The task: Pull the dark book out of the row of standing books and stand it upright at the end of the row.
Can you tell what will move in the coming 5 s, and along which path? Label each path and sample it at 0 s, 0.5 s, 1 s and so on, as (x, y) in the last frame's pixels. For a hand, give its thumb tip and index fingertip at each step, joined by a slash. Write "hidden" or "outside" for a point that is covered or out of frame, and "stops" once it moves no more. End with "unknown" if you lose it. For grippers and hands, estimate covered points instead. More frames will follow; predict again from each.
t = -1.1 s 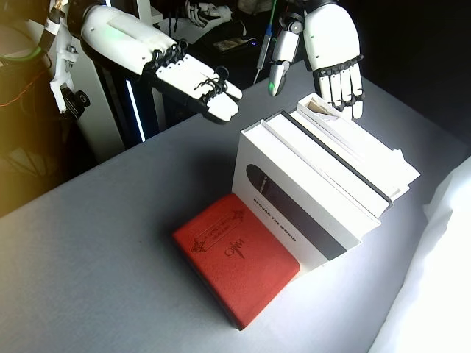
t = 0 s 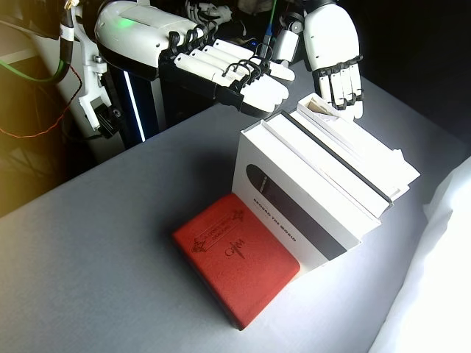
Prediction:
dark hardcover book: (306, 187) (306, 187) (306, 187) (306, 187) (306, 187) (305, 186) (300, 180) (291, 167) (281, 153) (273, 144) (264, 144)
left robot hand: (217, 77)/(294, 76) (230, 94)/(307, 104) (243, 94)/(325, 105) (240, 102)/(313, 115) (240, 104)/(313, 118) (238, 103)/(311, 117) (230, 95)/(301, 108) (217, 81)/(286, 91) (206, 71)/(273, 80) (194, 65)/(260, 73) (179, 69)/(240, 80)

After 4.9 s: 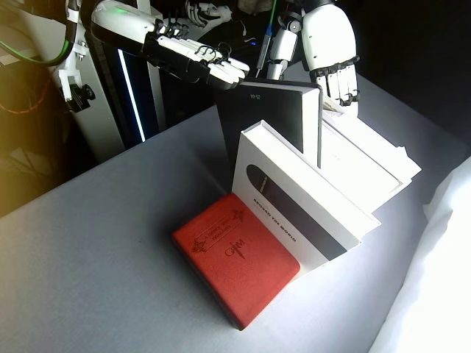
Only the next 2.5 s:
dark hardcover book: (268, 140) (251, 162) (244, 162) (248, 160) stops
left robot hand: (185, 60)/(249, 69) (153, 101)/(201, 124) (149, 103)/(194, 129) (155, 84)/(204, 104) (169, 71)/(223, 86) (188, 62)/(247, 72)

